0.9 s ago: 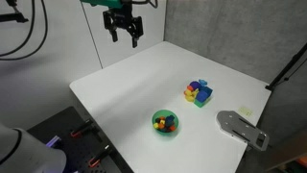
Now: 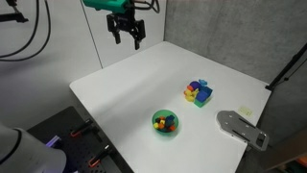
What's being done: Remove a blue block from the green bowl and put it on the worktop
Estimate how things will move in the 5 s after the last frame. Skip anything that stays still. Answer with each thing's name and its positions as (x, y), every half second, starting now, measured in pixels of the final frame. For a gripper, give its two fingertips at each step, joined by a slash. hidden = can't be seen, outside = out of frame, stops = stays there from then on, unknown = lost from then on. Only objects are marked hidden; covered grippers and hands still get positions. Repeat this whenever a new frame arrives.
small dark blue block: (169, 123) (169, 123) (169, 123) (169, 123) (169, 123) (169, 123) hidden hidden hidden hidden (166, 112)
gripper: (136, 50)/(119, 44) (147, 66)/(131, 60) (157, 87)/(143, 80) (165, 106)/(152, 99) (169, 117)/(158, 107) (168, 117)/(158, 107) (169, 120)/(160, 109) (172, 125)/(164, 114) (172, 128)/(165, 117) (172, 124)/(170, 121) (170, 118)/(167, 114)

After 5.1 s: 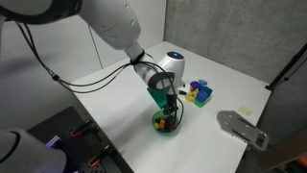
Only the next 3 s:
small dark blue block: (166, 112) (153, 101) (141, 103) (141, 108) stops
gripper: (168, 114)/(166, 110) (156, 101)/(153, 98) (144, 103)/(142, 101) (141, 110)/(138, 106) (145, 109)/(137, 101) (151, 103)/(142, 94) (157, 96)/(146, 88)

